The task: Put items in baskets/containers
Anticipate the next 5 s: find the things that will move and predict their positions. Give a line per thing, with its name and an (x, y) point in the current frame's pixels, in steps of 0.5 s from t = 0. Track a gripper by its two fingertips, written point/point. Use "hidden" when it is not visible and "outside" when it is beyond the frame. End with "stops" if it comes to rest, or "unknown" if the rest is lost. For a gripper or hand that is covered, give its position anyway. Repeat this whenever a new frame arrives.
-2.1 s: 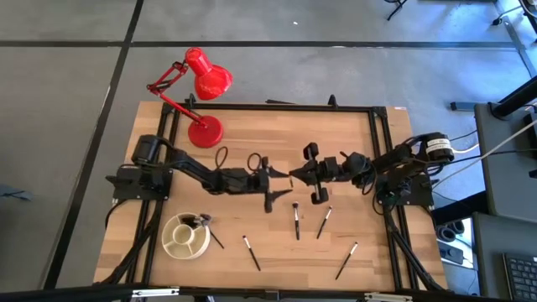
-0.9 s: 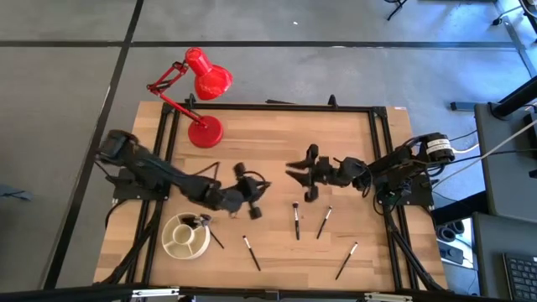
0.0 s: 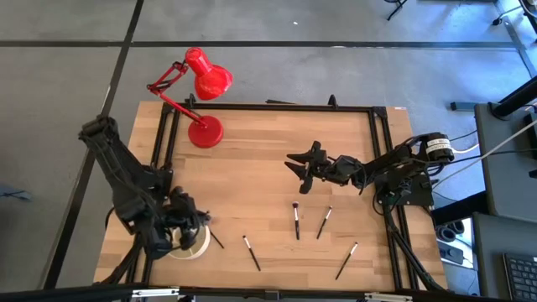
slim black makeup brush: (324, 222) (324, 222) (324, 222) (324, 222) (324, 222) (324, 222) (324, 222) (321, 221) (310, 216) (293, 208) (276, 199)
round-headed makeup brush: (296, 221) (296, 221) (296, 221) (296, 221) (296, 221) (296, 221) (296, 221) (296, 221) (282, 221) (273, 217) (271, 216)
robot's left gripper: (206, 215)/(207, 217) (202, 213)/(203, 215) (201, 205)/(204, 210) (215, 182)/(219, 186) (247, 183)/(250, 188) (253, 189)/(255, 193) (258, 190)/(259, 195) (257, 192)/(259, 197) (260, 193)/(262, 197) (274, 204)/(275, 208) (274, 203)/(274, 210)
robot's right gripper: (285, 162)/(287, 156) (281, 168)/(282, 162) (280, 169)/(282, 163) (277, 182)/(278, 175) (315, 190)/(317, 184) (339, 213)/(338, 206) (333, 216)/(328, 211) (334, 213)/(332, 212) (323, 215)/(322, 214) (308, 213)/(308, 212) (288, 209)/(288, 209)

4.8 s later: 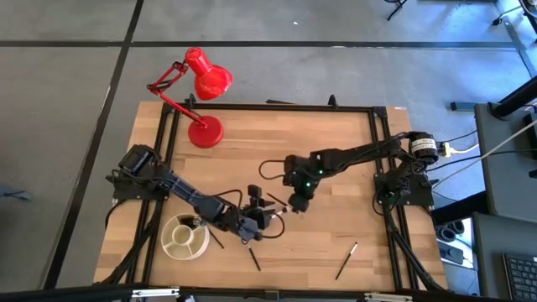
slim black makeup brush: (281, 202) (268, 195) (265, 194) (263, 194) (261, 198) (242, 209) (222, 221) (211, 223) (201, 224) (202, 221) (214, 210)
robot's left gripper: (275, 204)/(275, 210) (272, 198)/(272, 204) (270, 197)/(270, 199) (269, 198)/(268, 200) (268, 197)/(268, 198) (266, 202)/(266, 203) (227, 214)/(228, 216) (206, 229)/(206, 231) (202, 225)/(203, 227) (202, 226)/(203, 228) (217, 206)/(218, 208)
robot's right gripper: (293, 211)/(293, 210) (278, 206)/(278, 205) (274, 205)/(274, 204) (273, 206)/(274, 205) (273, 208)/(273, 207) (267, 182)/(267, 178) (276, 166)/(278, 161) (281, 170)/(283, 165) (282, 171)/(284, 167) (280, 172)/(281, 167) (257, 189)/(255, 183)

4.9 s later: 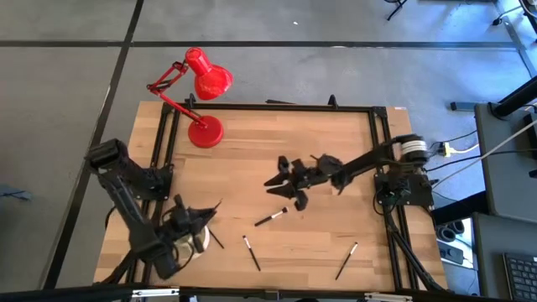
slim black makeup brush: (213, 211) (216, 209) (215, 211) (214, 213) (214, 215) (207, 216) (201, 216) (199, 218) stops
robot's left gripper: (215, 210)/(216, 211) (219, 208)/(220, 209) (217, 211)/(218, 212) (218, 212)/(218, 213) (216, 215)/(217, 216) (206, 215)/(210, 222) (201, 195)/(206, 207) (200, 183)/(206, 194) (203, 176)/(209, 187) (206, 167)/(213, 176) (225, 165)/(233, 173)
robot's right gripper: (267, 189)/(265, 183) (236, 197)/(231, 192) (230, 198)/(226, 191) (222, 208)/(218, 201) (220, 207)/(220, 206) (211, 209)/(211, 209) (205, 205)/(205, 204) (205, 211)/(205, 210) (206, 216)/(203, 207) (262, 201)/(262, 191) (321, 209)/(323, 203)

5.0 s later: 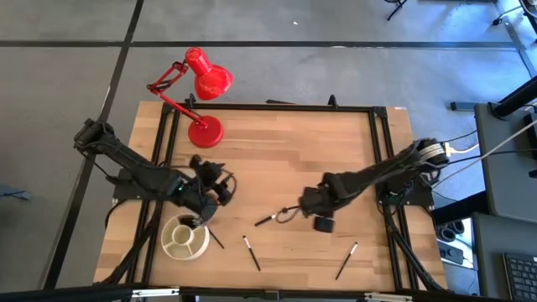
thin black makeup brush: (347, 261) (347, 261) (347, 261) (343, 258) (325, 241) (311, 231) (301, 225) stops
robot's left gripper: (225, 165)/(233, 173) (237, 167)/(242, 176) (239, 160)/(244, 170) (240, 160)/(245, 170) (241, 167)/(246, 176) (247, 176)/(251, 185) (279, 198)/(281, 209) (287, 199)/(290, 209) (285, 201)/(287, 210) (285, 205)/(286, 210) (282, 206)/(282, 207)
robot's right gripper: (321, 209)/(323, 203) (357, 236)/(355, 231) (358, 246)/(356, 241) (356, 248)/(353, 243) (345, 239)/(345, 238) (318, 212)/(318, 212) (311, 198)/(311, 195) (310, 195)/(311, 189) stops

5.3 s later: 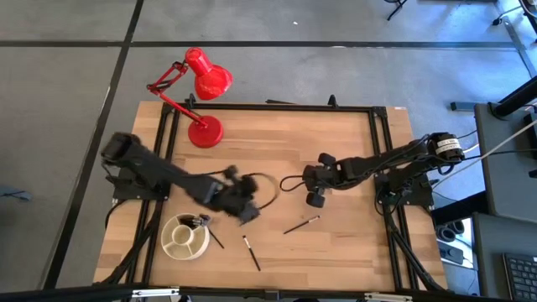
round-headed makeup brush: hidden (207, 200) (196, 210) stops
robot's left gripper: (257, 189)/(257, 189) (220, 189)/(220, 189) (208, 199)/(208, 200) (204, 207)/(204, 208) (201, 207)/(203, 212) (225, 209)/(228, 218) (254, 232)/(251, 239) (249, 235)/(245, 241) (246, 239)/(243, 243) (241, 241)/(238, 247) (238, 239)/(235, 248)
robot's right gripper: (308, 184)/(310, 178) (310, 184)/(312, 178) (305, 182)/(308, 176) (305, 182)/(307, 176) (305, 183)/(307, 177) (297, 197)/(298, 191) (298, 195)/(298, 189) (303, 194)/(304, 188) stops

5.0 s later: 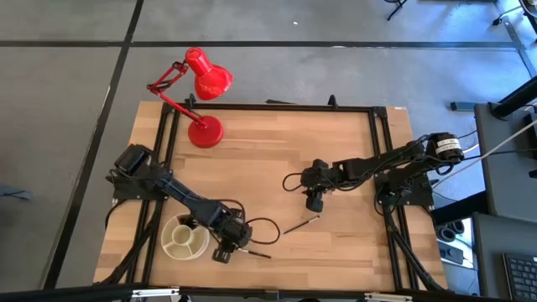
black and silver makeup brush: (253, 253) (252, 253) (251, 253) (243, 244) (231, 231) (233, 225) (247, 191) hidden hidden hidden hidden
robot's left gripper: (238, 239)/(235, 248) (241, 247)/(237, 256) (238, 250)/(237, 253) (231, 236)/(230, 236) (218, 221)/(217, 222) (216, 215)/(216, 215) (239, 175)/(239, 176) (240, 177)/(240, 177) (244, 191)/(244, 191) (254, 193)/(253, 193) (263, 196)/(262, 196)
robot's right gripper: (302, 192)/(304, 186) (302, 192)/(303, 186) (300, 192)/(302, 186) (301, 192)/(302, 186) (299, 192)/(300, 186) (297, 191)/(298, 185) (297, 190)/(298, 184) (297, 187)/(299, 181) (277, 207)/(276, 201) (271, 226)/(266, 217) (266, 220)/(263, 208)

